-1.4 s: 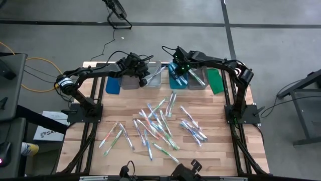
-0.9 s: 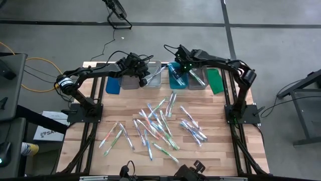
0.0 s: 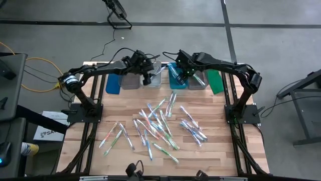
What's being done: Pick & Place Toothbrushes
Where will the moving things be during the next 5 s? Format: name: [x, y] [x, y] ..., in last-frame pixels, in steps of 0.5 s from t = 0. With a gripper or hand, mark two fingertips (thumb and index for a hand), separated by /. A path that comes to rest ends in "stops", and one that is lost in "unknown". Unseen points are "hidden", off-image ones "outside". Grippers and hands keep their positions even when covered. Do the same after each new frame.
robot's left gripper: [154, 69]/[155, 74] [155, 72]/[155, 77] [154, 71]/[155, 76] [155, 71]/[156, 76] [156, 72]/[156, 76] [156, 74]/[156, 74] [149, 71]/[149, 71] [149, 71]/[149, 72] [149, 68]/[149, 73] [150, 79]/[150, 84] [148, 82]/[147, 87]
robot's right gripper: [182, 77]/[186, 74] [188, 80]/[192, 76] [187, 82]/[190, 78] [186, 82]/[189, 78] [186, 82]/[189, 78] [187, 83]/[190, 78] [187, 83]/[190, 79] [189, 83]/[192, 79] [194, 87]/[197, 83] [195, 109]/[199, 105] [192, 119]/[195, 115]

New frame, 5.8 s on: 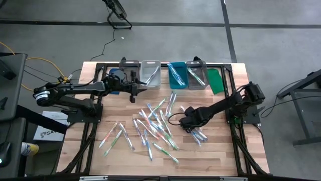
wrapped purple toothbrush: [190, 117] [190, 117] [189, 108] [186, 99] [179, 93] [170, 89] [166, 88] [161, 83] [152, 72] [149, 75] [151, 78]
robot's left gripper: [147, 84]/[147, 89] [147, 85]/[147, 89] [147, 84]/[147, 89] [148, 83]/[148, 88] [155, 85]/[155, 90] [166, 84]/[165, 89] [167, 85]/[167, 89] [165, 85]/[165, 86] [156, 70]/[156, 71] [156, 71]/[156, 71] [161, 78]/[161, 78]
robot's right gripper: [192, 123]/[196, 119] [194, 122]/[196, 121] [192, 116]/[192, 115] [191, 101]/[191, 100] [178, 93]/[178, 93] [170, 92]/[170, 91] [166, 92]/[166, 92] [165, 94]/[167, 90] [169, 94]/[172, 88] stops

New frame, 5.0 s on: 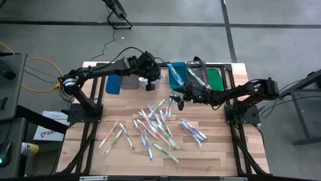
wrapped purple toothbrush: [151, 78] [150, 74] [148, 69] [148, 68] [151, 70] [153, 72] [153, 73] [152, 74] stops
robot's left gripper: [161, 78]/[161, 78] [160, 80]/[160, 81] [153, 65]/[153, 65] [149, 62]/[150, 63] [152, 67]/[152, 68] [157, 66]/[157, 66] [156, 65]/[157, 65] [154, 66]/[155, 66] [151, 67]/[152, 68] [150, 66]/[154, 69] [160, 52]/[161, 54]
robot's right gripper: [170, 96]/[173, 90] [170, 96]/[173, 90] [170, 97]/[173, 90] [170, 96]/[173, 90] [170, 97]/[173, 91] [171, 98]/[174, 92] [172, 98]/[175, 93] [173, 99]/[176, 94] stops

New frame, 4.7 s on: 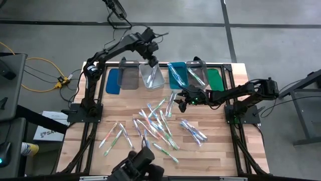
hand on the left: outside [152, 171]/[143, 167] [151, 168]/[142, 164] [148, 170]/[140, 166] [145, 173]/[138, 167] outside outside outside outside outside outside
robot's left gripper: [153, 59]/[156, 63] [160, 54]/[160, 55] [158, 57]/[158, 57] [154, 61]/[154, 61] [154, 61]/[154, 61] [162, 62]/[162, 63] [158, 81]/[158, 81] [150, 85]/[150, 85] [150, 88]/[150, 88] stops
robot's right gripper: [174, 100]/[177, 95] [174, 99]/[178, 93] [174, 98]/[178, 93] [175, 98]/[179, 93] [175, 99]/[179, 93] [180, 106]/[183, 101] [189, 120]/[193, 115] [185, 130]/[188, 125] [186, 131]/[191, 125] [186, 128]/[190, 122] [187, 130]/[190, 125]

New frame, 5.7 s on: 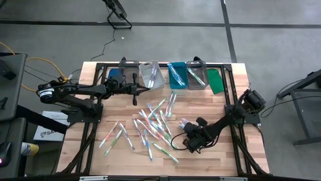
wrapped purple toothbrush: [192, 133] [191, 133] [191, 133] [190, 131] [183, 120] [169, 103] [155, 85] [152, 86] stops
robot's left gripper: [150, 89]/[150, 89] [150, 90]/[150, 90] [150, 90]/[150, 90] [150, 90]/[150, 90] [150, 90]/[150, 90] [150, 90]/[150, 90] [150, 91]/[150, 91] [151, 88]/[152, 93] [152, 86]/[153, 95] [152, 86]/[152, 93] [152, 88]/[152, 91]
robot's right gripper: [188, 130]/[188, 129] [187, 131]/[188, 130] [187, 131]/[188, 130] [188, 129]/[188, 128] [181, 118]/[182, 117] [164, 101]/[165, 101] [155, 87]/[156, 86] [153, 88]/[153, 87] [151, 89]/[151, 88] stops

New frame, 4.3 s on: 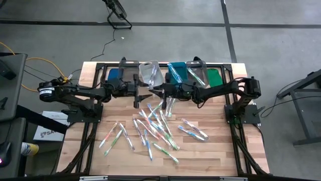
wrapped purple toothbrush: [150, 87] [150, 87] [151, 87] [151, 87] [151, 87] [152, 83] [152, 77] [153, 72] [154, 72] [154, 74] [154, 75]
robot's left gripper: [152, 86]/[153, 94] [152, 88]/[152, 92] [152, 89]/[152, 90] [152, 86]/[152, 92] [156, 90]/[156, 92] [156, 91]/[156, 91] [152, 77]/[152, 78] [151, 67]/[150, 68] [152, 69]/[151, 69] stops
robot's right gripper: [149, 90]/[149, 89] [149, 89]/[149, 88] [149, 89]/[149, 88] [149, 89]/[149, 88] [149, 89]/[149, 88] [150, 90]/[150, 85] [160, 88]/[163, 79] [167, 91]/[170, 82] [182, 92]/[187, 84] [184, 89]/[189, 82] [184, 93]/[188, 85]

